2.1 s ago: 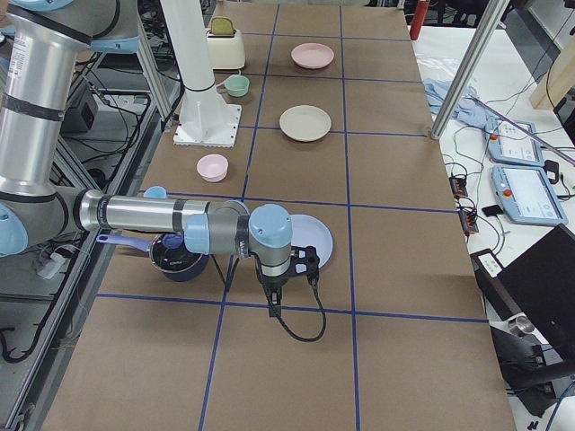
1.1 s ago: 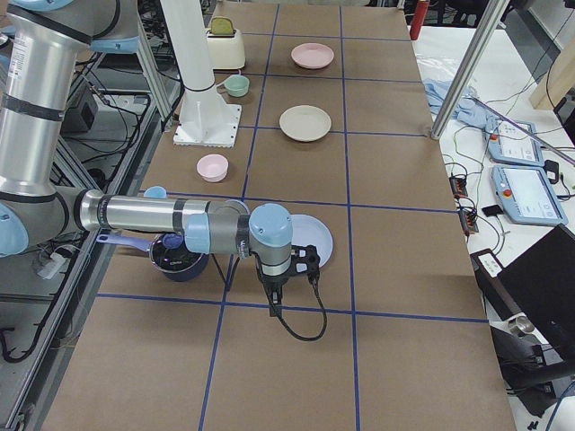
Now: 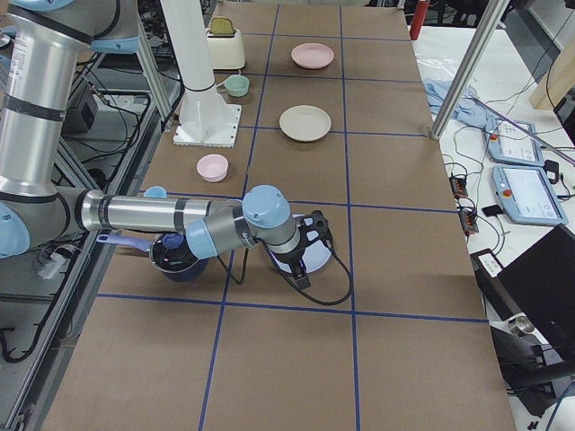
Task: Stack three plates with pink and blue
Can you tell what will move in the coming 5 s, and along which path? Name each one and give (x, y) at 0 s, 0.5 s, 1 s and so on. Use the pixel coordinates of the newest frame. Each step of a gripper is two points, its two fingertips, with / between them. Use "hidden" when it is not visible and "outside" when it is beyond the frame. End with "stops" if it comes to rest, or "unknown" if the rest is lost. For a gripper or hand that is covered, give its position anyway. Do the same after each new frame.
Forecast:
pink plate: (313, 56) (313, 56) (312, 56) (312, 56) (312, 57) (311, 57) (309, 68) (308, 82) (306, 95) (304, 112) (304, 120)
robot's left gripper: outside outside/(332, 2) (332, 19)/(325, 25) (327, 35)/(322, 41) (324, 44)/(323, 45) (323, 45)/(323, 45) (322, 45)/(322, 45) (324, 45)/(324, 45) (317, 76)/(317, 76) (310, 99)/(310, 99) (312, 101)/(311, 102)
robot's right gripper: (295, 252)/(306, 281) (295, 246)/(303, 275) (294, 248)/(299, 278) (290, 250)/(296, 279) stops

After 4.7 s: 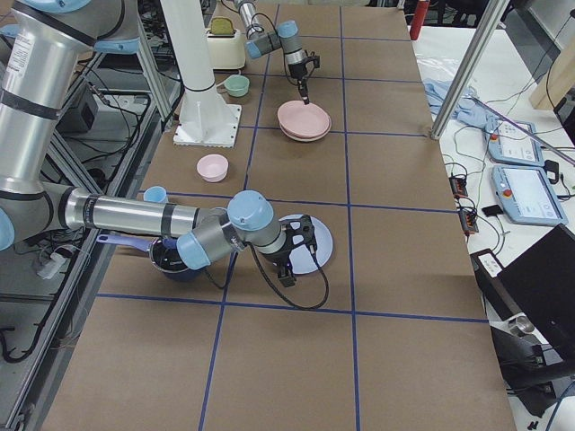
blue plate: (300, 243) (300, 243) (300, 243) (300, 243) (300, 243) (299, 243) (302, 229) (308, 204) (316, 167) (314, 134) (308, 116)
robot's left gripper: (310, 101)/(310, 102) (314, 96)/(312, 100) (330, 64)/(322, 71) (338, 40)/(327, 48) stops
robot's right gripper: (288, 250)/(293, 279) (288, 250)/(293, 280) (289, 250)/(291, 279) (291, 261)/(291, 288) (288, 266)/(288, 290) (287, 269)/(288, 289) (293, 270)/(293, 275) (302, 248)/(302, 250) (318, 191)/(319, 192) (317, 144)/(317, 145) (308, 133)/(308, 134)

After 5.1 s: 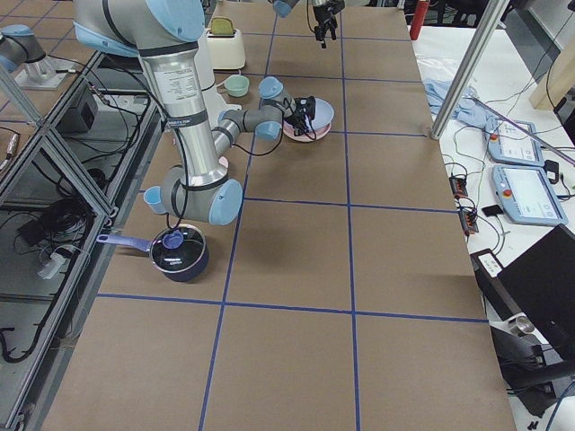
robot's left gripper: (338, 38)/(329, 45) (338, 38)/(329, 46) (338, 38)/(329, 47) (343, 23)/(335, 32) outside/(334, 8) outside outside stops
robot's right gripper: (308, 132)/(308, 133) (310, 126)/(309, 137) (316, 127)/(315, 144) (325, 163)/(330, 181) (311, 221)/(317, 246) (297, 269)/(297, 298) (288, 278)/(287, 309) (286, 278)/(285, 309) stops

